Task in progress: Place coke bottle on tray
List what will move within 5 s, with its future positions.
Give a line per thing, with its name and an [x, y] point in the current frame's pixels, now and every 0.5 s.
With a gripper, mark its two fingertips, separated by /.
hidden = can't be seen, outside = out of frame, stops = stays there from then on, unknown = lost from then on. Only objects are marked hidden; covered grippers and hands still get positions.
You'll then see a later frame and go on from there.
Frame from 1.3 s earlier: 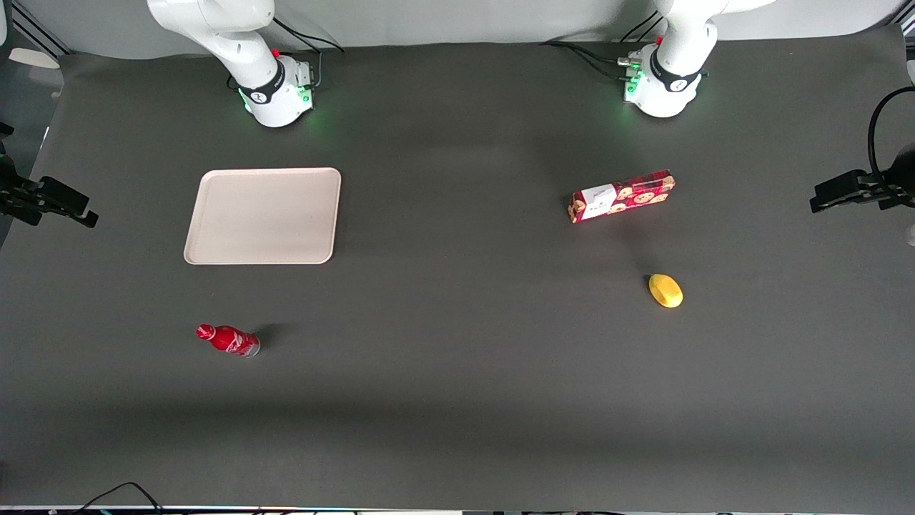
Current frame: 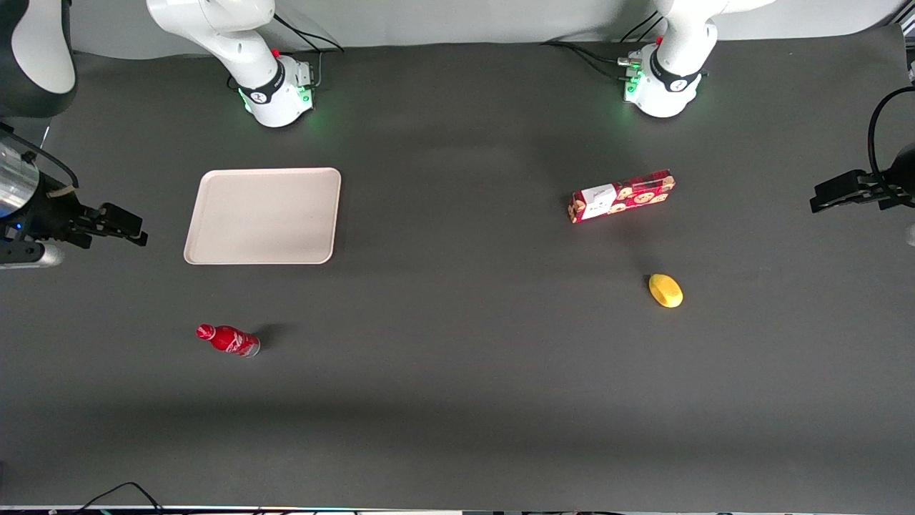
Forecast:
red coke bottle: [232, 340] [232, 340] [232, 340] [232, 340] [232, 340] [231, 340] [212, 323] [161, 268] [156, 275] [183, 241] [192, 235]
gripper: [94, 245]/[144, 243] [138, 302]/[185, 297] [171, 329]/[214, 323] [188, 335]/[229, 330] [198, 337]/[226, 333] [207, 337]/[221, 335] [180, 316]/[196, 313] [116, 253]/[135, 248] [121, 265]/[138, 262] [156, 229]/[170, 227] [170, 223]/[183, 221]

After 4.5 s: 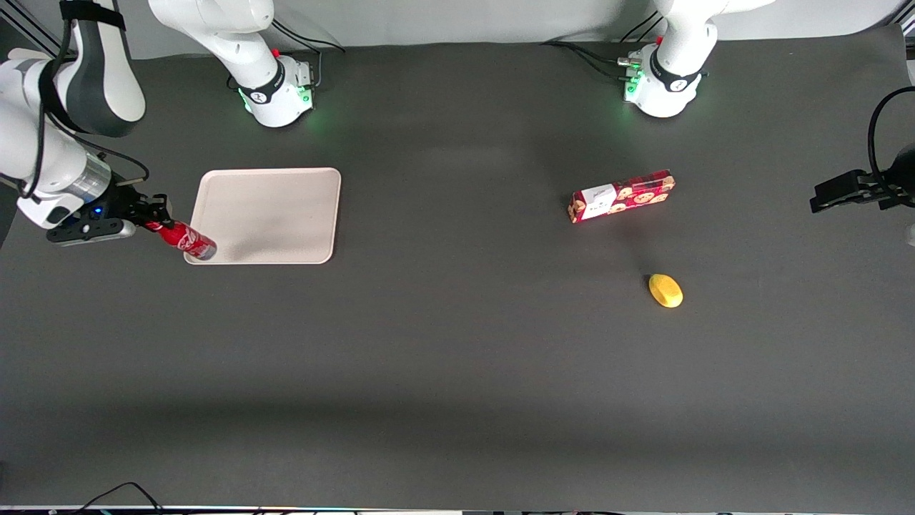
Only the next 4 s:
gripper: [158, 228]/[172, 226] [170, 223]/[184, 222] [166, 221]/[179, 220] [165, 220]/[178, 219] [154, 220]/[184, 217] [119, 220]/[158, 216] [36, 234]/[91, 226] [15, 273]/[77, 264] [70, 253]/[120, 245]

